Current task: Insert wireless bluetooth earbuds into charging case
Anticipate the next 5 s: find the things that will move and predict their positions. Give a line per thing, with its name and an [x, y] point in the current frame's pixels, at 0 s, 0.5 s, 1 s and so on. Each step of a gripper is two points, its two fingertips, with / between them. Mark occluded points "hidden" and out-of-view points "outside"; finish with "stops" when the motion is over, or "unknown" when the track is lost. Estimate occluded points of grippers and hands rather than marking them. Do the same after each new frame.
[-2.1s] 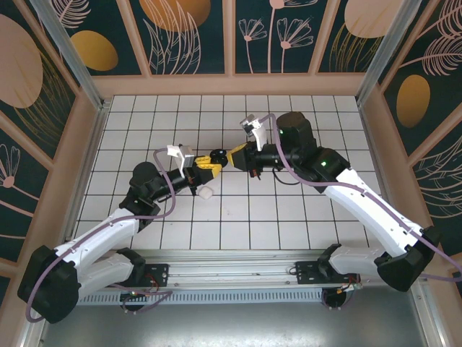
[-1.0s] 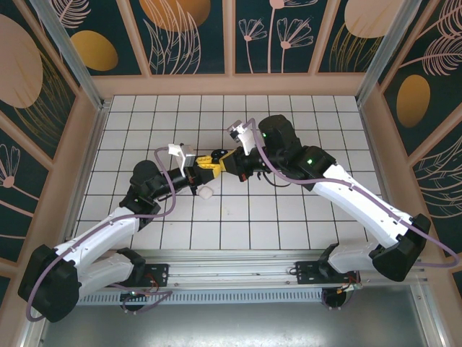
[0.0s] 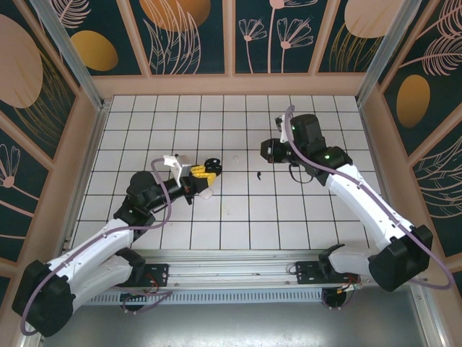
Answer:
black charging case: [213, 167] [212, 170] [212, 173] [212, 176] [212, 176] [212, 176] [214, 175] [215, 168] [215, 160] [215, 155] [213, 154]
black earbud: [259, 176] [259, 176] [259, 176] [259, 176] [259, 176] [258, 176] hidden hidden hidden [230, 149] [220, 153]
robot's left gripper: [211, 170]/[212, 171] [208, 177]/[209, 178] [210, 179]/[211, 180] [210, 178]/[211, 180] [210, 179]/[211, 180] [211, 179]/[212, 180] [212, 177]/[213, 178] [219, 169]/[220, 170] [227, 164]/[228, 165] [213, 157]/[214, 159] [213, 158]/[214, 159]
robot's right gripper: [260, 145]/[263, 145] [261, 165]/[268, 165] [256, 167]/[262, 167] [254, 171]/[260, 171] [255, 172]/[259, 172] [256, 171]/[259, 171] [261, 146]/[263, 146] [260, 137]/[262, 136] [245, 140]/[247, 139] [228, 149]/[230, 148] [221, 152]/[222, 151]

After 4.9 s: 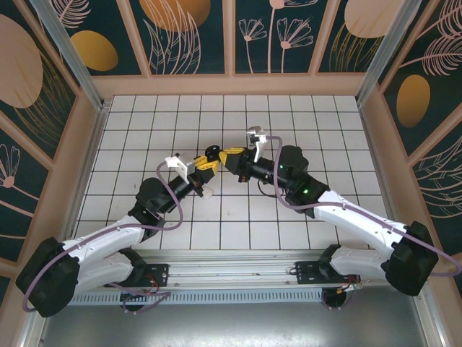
robot's right gripper: [221, 152]/[222, 151] [220, 151]/[221, 150] [217, 147]/[218, 146] [217, 148]/[218, 146] [216, 151]/[217, 150] [216, 154]/[217, 152] [217, 157]/[218, 155] [217, 160]/[219, 157] [215, 164]/[219, 157] [228, 152]/[234, 146] [212, 155]/[217, 150]

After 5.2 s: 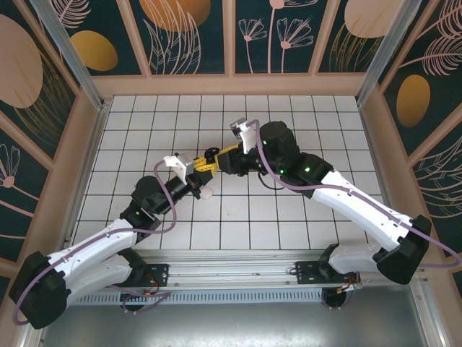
black charging case: [212, 156] [214, 156] [215, 157] [215, 158] [216, 158] [216, 158] [217, 158] [223, 166] [227, 168] [226, 167] [210, 151]
black earbud: [216, 157] [218, 157] [218, 157] [219, 159] [219, 160] [221, 160] [221, 160] [227, 168] [232, 171] hidden hidden
robot's left gripper: [212, 160]/[213, 161] [214, 160]/[215, 161] [213, 160]/[214, 161] [214, 161]/[216, 162] [214, 161]/[216, 163] [215, 162]/[216, 163] [215, 161]/[216, 162] [221, 169]/[222, 171] [226, 170]/[226, 172] [225, 167]/[226, 169] [218, 160]/[219, 161]
robot's right gripper: [214, 156]/[220, 150] [220, 155]/[222, 153] [219, 155]/[221, 153] [218, 158]/[219, 156] [221, 157]/[223, 155] [225, 154]/[227, 152] [227, 154]/[229, 152] [233, 141]/[238, 136] [228, 152]/[229, 151] [227, 159]/[227, 158] [243, 156]/[245, 154]

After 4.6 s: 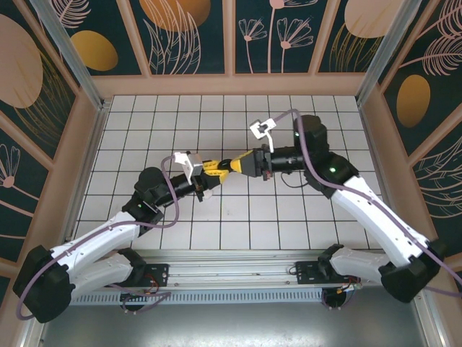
black charging case: [226, 166] [206, 147] [189, 135] [186, 154] [185, 159] [183, 161] [183, 161] [183, 161] [183, 161] [183, 161] hidden
robot's left gripper: [224, 166]/[225, 167] [212, 153]/[214, 154] [186, 138]/[187, 138] [185, 155]/[186, 155] [179, 164]/[186, 160] [167, 151]/[179, 147] [169, 160]/[181, 156] [171, 163]/[182, 159] [172, 163]/[183, 159] [179, 158]/[188, 156] [201, 158]/[207, 161]
robot's right gripper: [231, 163]/[231, 162] [245, 156]/[248, 154] [237, 160]/[241, 159] [227, 171]/[232, 170] [213, 177]/[219, 175] [205, 184]/[216, 179] [201, 193]/[214, 184] [201, 197]/[213, 186] [202, 194]/[208, 187] [211, 189]/[218, 181] [212, 168]/[218, 158]

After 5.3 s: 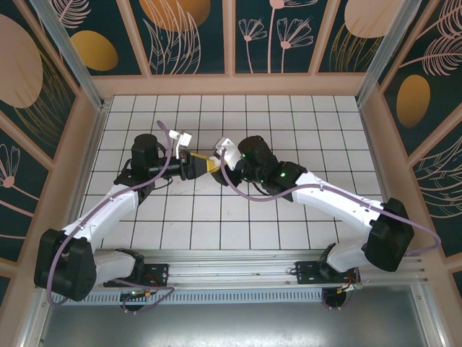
white charging case: [214, 163] [214, 163] [209, 155] [205, 145] [204, 142] [205, 143] [206, 145] [224, 145] [227, 160] [226, 165] [224, 166]
robot's left gripper: [209, 159]/[214, 162] [215, 160]/[216, 161] [207, 150]/[208, 152] [204, 141]/[204, 143] [201, 139]/[201, 141] [201, 140]/[201, 141] [199, 138]/[203, 144] [196, 134]/[205, 143] [210, 151]/[214, 163] [222, 161]/[224, 171] [223, 165]/[224, 171]
robot's right gripper: [212, 169]/[218, 159] [212, 170]/[222, 155] [241, 142]/[253, 134] [223, 148]/[226, 141] [207, 149]/[209, 144] [207, 142]/[208, 139] [212, 142]/[213, 140] [226, 143]/[228, 140] [229, 158]/[230, 154] [226, 163]/[227, 159] [225, 164]/[226, 160]

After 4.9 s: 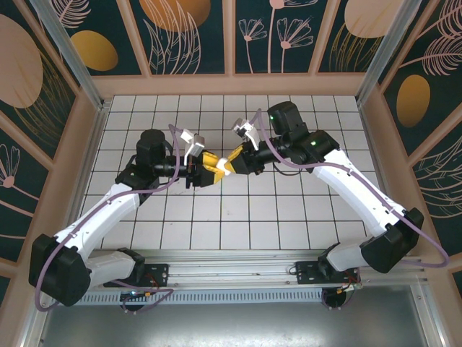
white charging case: [224, 166] [221, 163] [218, 160] [210, 162] [200, 166] [192, 168] [193, 169] [193, 170] [194, 173] stops
robot's left gripper: [223, 163]/[224, 172] [223, 166]/[224, 168] [217, 162]/[218, 164] [198, 162]/[199, 164] [190, 168]/[191, 170] [190, 171]/[192, 173] [191, 172]/[193, 173] [191, 173]/[192, 175] [192, 177]/[193, 178] stops
robot's right gripper: [225, 163]/[226, 159] [225, 162]/[227, 153] [229, 152]/[235, 144] [235, 143]/[244, 140] [207, 152]/[218, 149] [203, 156]/[213, 153] [204, 158]/[212, 156] [209, 161]/[212, 160] [224, 180]/[226, 178] [227, 186]/[236, 179] [224, 176]/[232, 173]

